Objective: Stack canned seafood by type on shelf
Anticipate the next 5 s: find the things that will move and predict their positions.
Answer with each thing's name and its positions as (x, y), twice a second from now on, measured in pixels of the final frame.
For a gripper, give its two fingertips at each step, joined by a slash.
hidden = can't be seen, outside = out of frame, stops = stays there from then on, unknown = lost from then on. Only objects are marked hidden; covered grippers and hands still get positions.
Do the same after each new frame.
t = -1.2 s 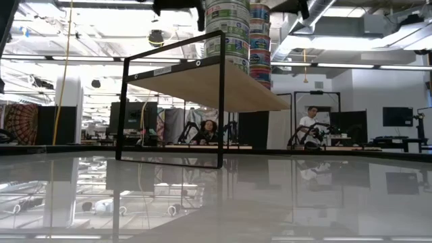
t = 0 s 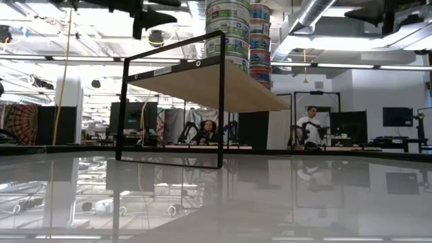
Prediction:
robot's left gripper: (175, 16)/(178, 3) (159, 48)/(161, 40) (147, 64)/(148, 62) (138, 86)/(138, 86) (132, 97)/(132, 97) (128, 87)/(128, 87) (124, 96)/(124, 96) (112, 122)/(112, 122) stops
robot's right gripper: outside/(343, 14) (345, 9)/(347, 33) (345, 22)/(347, 46) (335, 44)/(336, 67) (333, 56)/(333, 73) (335, 50)/(334, 60) (334, 64)/(334, 72) (335, 75)/(336, 82) stops

